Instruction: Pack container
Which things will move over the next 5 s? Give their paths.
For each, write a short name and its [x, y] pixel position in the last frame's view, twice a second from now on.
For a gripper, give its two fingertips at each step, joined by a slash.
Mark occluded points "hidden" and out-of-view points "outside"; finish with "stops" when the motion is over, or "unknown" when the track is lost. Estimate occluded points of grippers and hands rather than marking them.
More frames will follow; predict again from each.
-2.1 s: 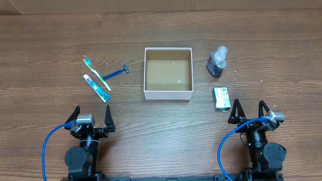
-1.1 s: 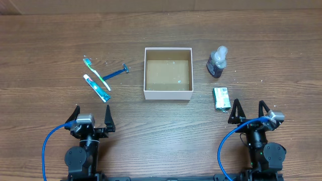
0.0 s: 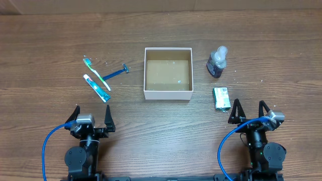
clear pump bottle with dark liquid: [217, 62] [217, 62] [217, 62] [217, 62] [217, 62] [217, 62] [218, 63] [218, 56] [205, 47] [183, 52] [162, 57]
robot's right gripper: [237, 100]/[260, 102] [230, 102]/[255, 101] [219, 89]/[242, 83] [218, 42]/[239, 38] [206, 55]/[228, 50] [214, 51]/[228, 49] [219, 51]/[222, 50] [229, 31]/[233, 31] [194, 36]/[199, 37] [172, 45]/[176, 45] [167, 44]/[171, 44]

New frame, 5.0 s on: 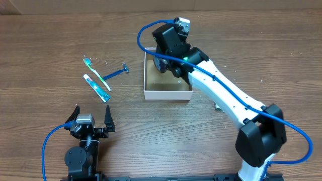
clear pump bottle with dark liquid: [162, 57] [156, 62] hidden hidden hidden hidden hidden hidden hidden [155, 68] [155, 68]
robot's right gripper: [167, 44]/[171, 44] [160, 49]/[164, 50] [153, 47]/[163, 49] [146, 50]/[158, 52] [153, 49]/[165, 52] [150, 50]/[162, 55] [147, 51]/[159, 57] [152, 46]/[165, 55] [177, 25]/[202, 33] [212, 56]/[240, 60] [210, 85]/[234, 90]

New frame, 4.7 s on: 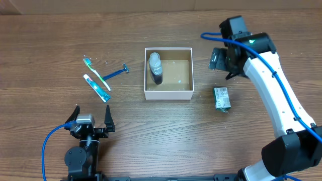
green and white soap packet: [221, 99] [221, 99] [221, 99] [220, 99] [220, 99] [197, 74] [177, 53] [179, 62] [177, 68] stops
robot's right gripper: [217, 65]/[244, 70] [206, 96]/[230, 101] [209, 93]/[231, 98] [214, 99]/[227, 102] [216, 100]/[225, 102] [205, 34]/[215, 35] [172, 54]/[182, 55] [175, 63]/[184, 64] [170, 64]/[184, 66] [169, 60]/[184, 62] [215, 30]/[239, 38]

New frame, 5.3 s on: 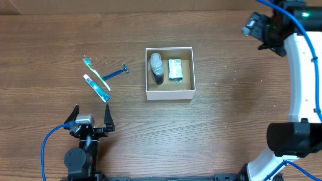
teal toothpaste tube: [97, 88] [97, 88] [97, 88] [97, 88] [97, 89] [96, 90] [89, 92] [88, 88] [111, 73] [143, 62] [170, 87]
robot's left gripper: [79, 107]/[107, 106] [85, 109]/[112, 109] [78, 95]/[105, 91] [96, 88]/[118, 81] [83, 96]/[102, 81] [83, 102]/[99, 88] [87, 95]/[93, 90] [90, 93]/[92, 92] [84, 64]/[86, 63] [148, 57]/[149, 58] [165, 62]/[167, 65]
robot's right gripper: [250, 33]/[275, 47] [258, 37]/[283, 52] stops

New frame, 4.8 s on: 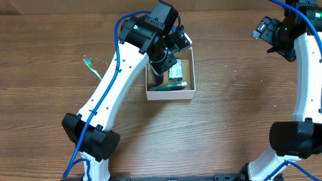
green and white toothbrush: [97, 74] [97, 74] [97, 74] [97, 74] [97, 74] [98, 74] [100, 63] [103, 48] [143, 45] [169, 59] [173, 72]
robot's left gripper: [163, 61]/[166, 65] [164, 60]/[169, 66] [89, 47]/[110, 44] [88, 68]/[103, 61] [97, 76]/[110, 70] [99, 79]/[108, 74] [100, 77]/[101, 77] [95, 58]/[95, 58] [146, 48]/[146, 48] [169, 61]/[169, 62] [170, 75]/[170, 75]

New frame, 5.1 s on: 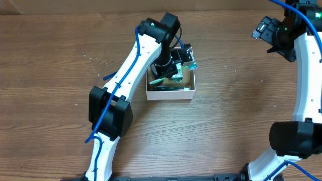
green and white toothbrush: [174, 74] [171, 80] [170, 82] stops
robot's left gripper: [170, 76]/[170, 76] [166, 73]/[169, 83] [172, 64]/[177, 74] [139, 35]/[153, 44] [107, 45]/[121, 50] [116, 66]/[126, 74] [113, 65]/[121, 73] [108, 68]/[116, 76] [109, 73]/[117, 79] [113, 75]/[113, 75] [114, 72]/[115, 72]

